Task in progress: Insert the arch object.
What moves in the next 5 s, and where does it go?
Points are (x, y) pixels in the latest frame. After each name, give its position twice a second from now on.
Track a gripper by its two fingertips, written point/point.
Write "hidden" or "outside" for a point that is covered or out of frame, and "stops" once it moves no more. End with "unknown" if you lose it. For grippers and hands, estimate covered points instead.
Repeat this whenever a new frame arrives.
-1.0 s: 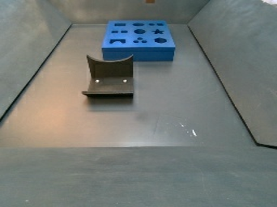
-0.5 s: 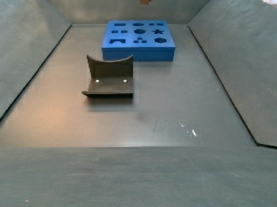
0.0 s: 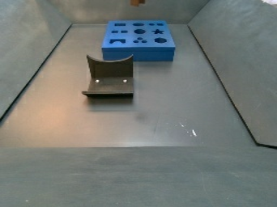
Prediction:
brown arch-shaped peg: (137, 3) (132, 3) (132, 3) (124, 7) (120, 12) (118, 16) (117, 17) (115, 19) (115, 20) (116, 20) (117, 21)
robot gripper: outside outside outside outside outside outside outside (113, 1)/(113, 0) (113, 2)/(114, 0) (114, 3)/(115, 1) (116, 8)/(116, 5)

